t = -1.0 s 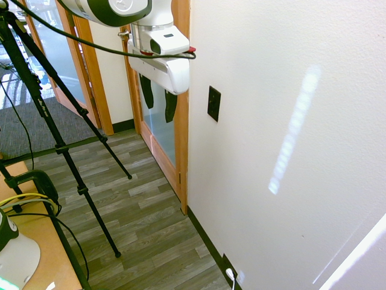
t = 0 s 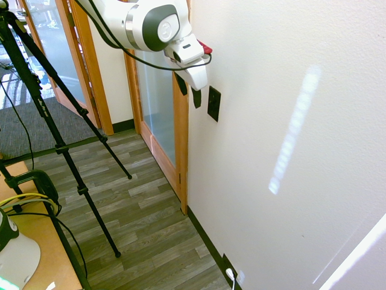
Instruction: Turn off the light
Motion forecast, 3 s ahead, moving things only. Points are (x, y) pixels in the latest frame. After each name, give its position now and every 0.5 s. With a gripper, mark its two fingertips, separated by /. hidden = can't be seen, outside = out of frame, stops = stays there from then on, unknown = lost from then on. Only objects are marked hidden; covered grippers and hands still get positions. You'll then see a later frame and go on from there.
robot gripper: (185, 95)/(197, 108) (195, 97)/(205, 108) (203, 98)/(210, 106) (210, 101)/(214, 105) (211, 105)/(213, 107) (211, 107)/(213, 109) (211, 108)/(213, 111)

